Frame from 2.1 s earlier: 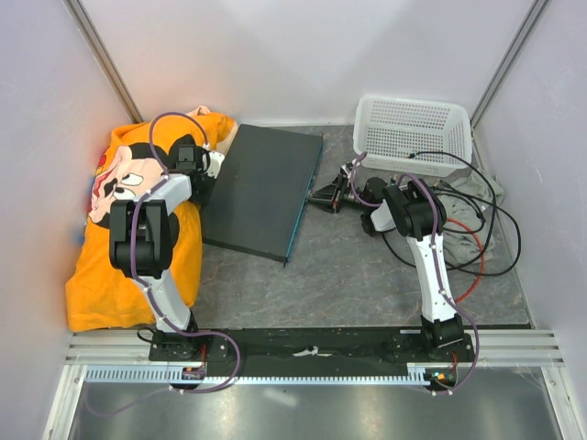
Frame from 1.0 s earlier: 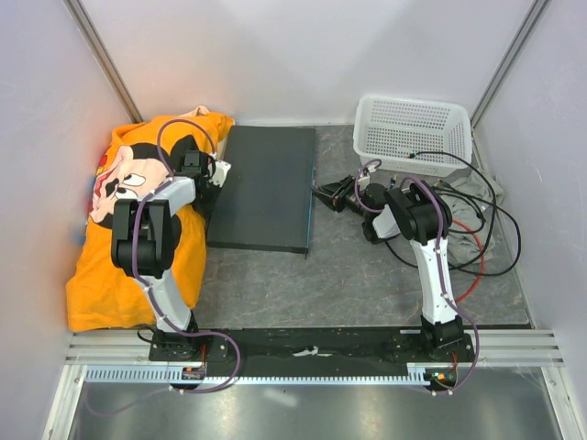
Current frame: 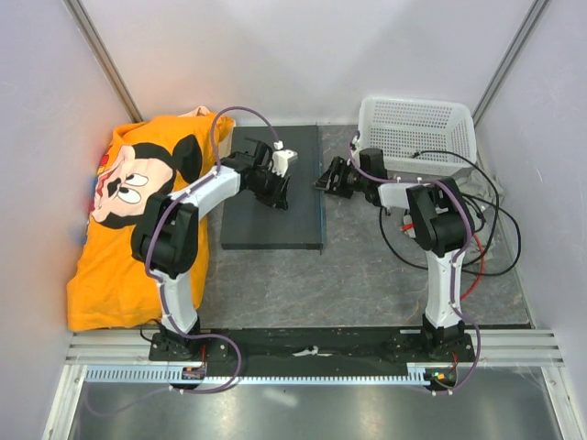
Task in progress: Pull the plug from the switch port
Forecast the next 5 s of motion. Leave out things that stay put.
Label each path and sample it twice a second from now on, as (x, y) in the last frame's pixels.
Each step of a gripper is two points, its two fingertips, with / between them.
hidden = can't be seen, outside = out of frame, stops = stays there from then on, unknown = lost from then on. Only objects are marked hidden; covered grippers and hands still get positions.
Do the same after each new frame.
robot's left gripper: (283, 205)/(285, 207) (281, 207)/(284, 208) (281, 207)/(283, 208) (281, 207)/(283, 208) (279, 206)/(282, 208) (279, 206)/(282, 207) (279, 206)/(282, 208) (279, 206)/(282, 208) (279, 207)/(282, 208) (279, 207)/(281, 209) (314, 225)/(314, 225)
robot's right gripper: (315, 186)/(327, 191) (328, 183)/(341, 185) (325, 187)/(335, 189) (323, 186)/(333, 189) (319, 184)/(330, 182) (324, 184)/(333, 181) (329, 189)/(341, 188) (324, 197)/(332, 195) (324, 183)/(327, 184) (319, 192)/(322, 195) (343, 156)/(346, 158)

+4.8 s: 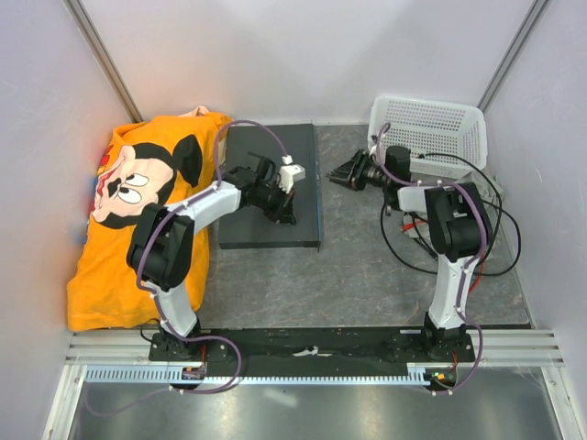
dark grey network switch: (271, 186) (271, 186) (266, 187) (260, 189) stops
small metal plug: (320, 181) hidden hidden hidden (304, 197) stops
robot's left gripper: (295, 222)/(295, 222) (333, 234)/(333, 234) (309, 235)/(309, 235) (290, 189)/(290, 189) (257, 198)/(257, 198) (258, 203)/(258, 203) (259, 204)/(259, 204) stops
robot's right gripper: (328, 174)/(332, 178) (367, 148)/(368, 149) (359, 160)/(363, 163) (319, 200)/(323, 204) (299, 198)/(303, 204) stops

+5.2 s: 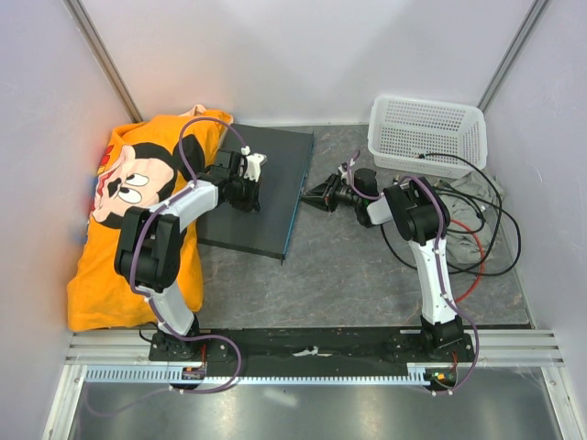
robot's left gripper: (259, 208)/(259, 208) (259, 208)/(259, 208) (259, 208)/(259, 208) (259, 208)/(259, 208) (258, 206)/(258, 206) (258, 203)/(258, 203) (260, 195)/(260, 195) (258, 193)/(258, 193) (256, 193)/(256, 193) stops
robot's right gripper: (300, 198)/(301, 200) (300, 197)/(300, 198) (300, 197)/(300, 197) (297, 194)/(300, 196) (317, 195)/(322, 191) (306, 192)/(308, 184) (303, 202)/(304, 194) (300, 200)/(302, 192) stops

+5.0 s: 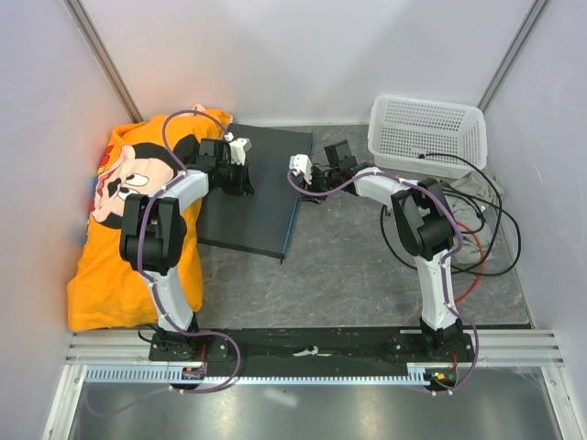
robot's right gripper: (299, 201)/(300, 192) (298, 201)/(299, 193) (298, 201)/(299, 193) (297, 202)/(299, 192) (292, 198)/(294, 190) (290, 192)/(290, 192) (292, 193)/(292, 193) (304, 205)/(304, 204) (298, 196)/(304, 187) (290, 197)/(295, 188) (289, 195)/(290, 193)

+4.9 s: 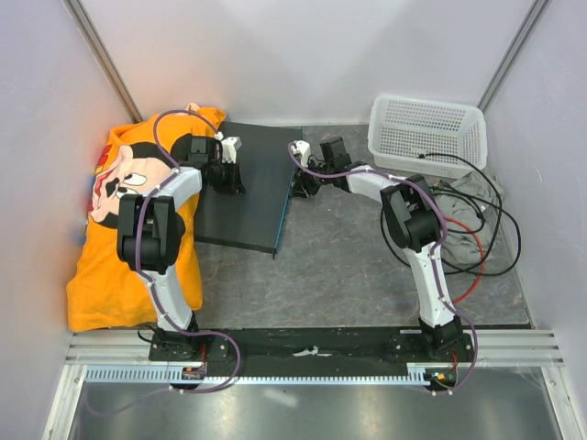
robot's left gripper: (244, 191)/(244, 191) (244, 191)/(244, 191) (244, 190)/(244, 190) (243, 190)/(243, 190) (228, 182)/(229, 182) (226, 186)/(227, 186) (225, 186)/(226, 187) (225, 190)/(226, 190) (225, 190)/(226, 190) stops
robot's right gripper: (289, 195)/(292, 190) (292, 193)/(292, 193) (297, 194)/(297, 194) (312, 195)/(315, 191) (300, 192)/(306, 193) (294, 187)/(299, 190) (294, 190)/(297, 193) (292, 191)/(294, 195) (292, 192)/(295, 196) (289, 191)/(291, 195) (292, 186)/(293, 190)

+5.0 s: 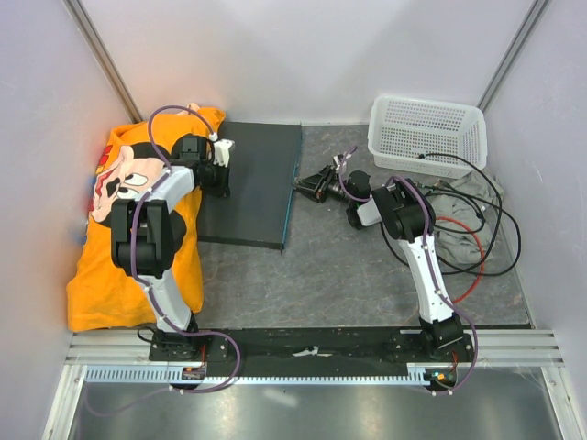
dark grey network switch: (249, 184) (251, 183) (252, 183) (254, 187) (255, 189) (255, 189) (255, 189) (255, 189) (255, 189) (260, 191) (270, 193)
small metal plug: (295, 185) (300, 183) (302, 183) (302, 191) (303, 195) (303, 195) (303, 195) (303, 195) (303, 195) (310, 196) (358, 192)
robot's left gripper: (228, 194)/(229, 194) (231, 193)/(232, 194) (239, 196)/(241, 196) (278, 201)/(279, 202) (274, 202)/(275, 203) (269, 202)/(270, 203) (264, 197)/(265, 198) stops
robot's right gripper: (292, 186)/(293, 190) (299, 184)/(300, 187) (301, 185)/(301, 187) (301, 192)/(301, 193) (310, 197)/(311, 198) (333, 202)/(333, 202) (308, 193)/(313, 184) (308, 204)/(311, 192) (302, 200)/(302, 197) (314, 199)/(314, 199) (365, 197)/(366, 196)

